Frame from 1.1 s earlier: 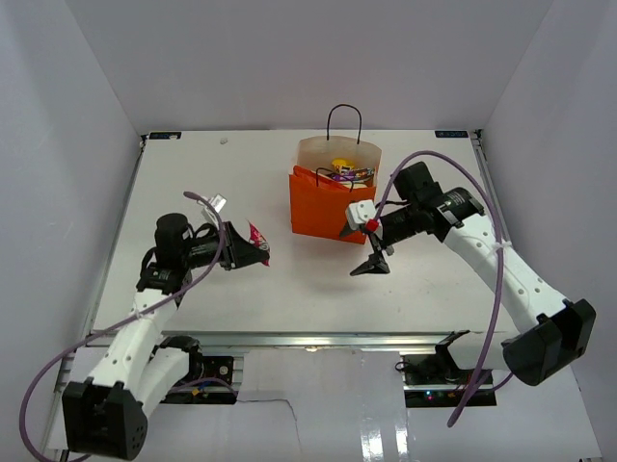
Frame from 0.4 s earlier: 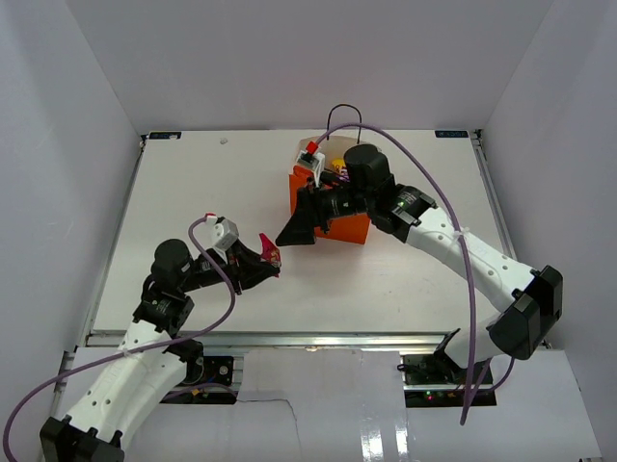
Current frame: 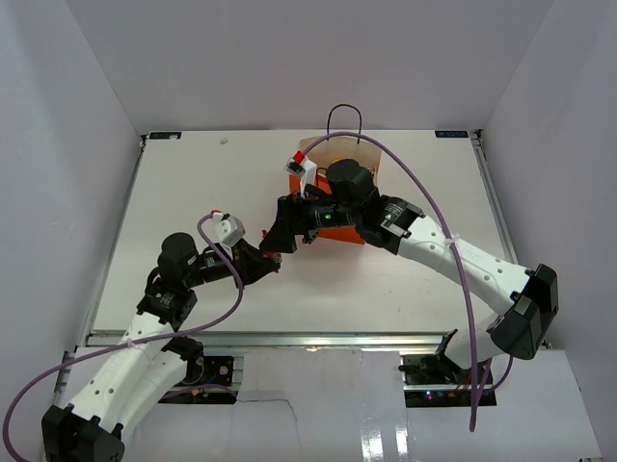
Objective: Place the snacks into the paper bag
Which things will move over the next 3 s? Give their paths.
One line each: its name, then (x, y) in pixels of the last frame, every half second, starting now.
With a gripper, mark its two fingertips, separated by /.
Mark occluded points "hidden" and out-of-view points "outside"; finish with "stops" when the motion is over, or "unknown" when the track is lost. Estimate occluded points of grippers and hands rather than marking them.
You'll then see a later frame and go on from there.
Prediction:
pink snack packet: (272, 251) (272, 249) (277, 234) (333, 143) (359, 162) (362, 179) (362, 180)
robot's left gripper: (279, 261)/(280, 264) (278, 260)/(279, 263) (266, 241)/(282, 267) (258, 230)/(277, 251) (255, 233)/(275, 247) (245, 226)/(268, 234) (242, 229)/(266, 231)
robot's right gripper: (260, 244)/(277, 231) (256, 243)/(266, 234) (265, 232)/(266, 232) (329, 106)/(330, 105) (341, 141)/(358, 123) (386, 144)/(416, 127) (431, 200)/(467, 195)

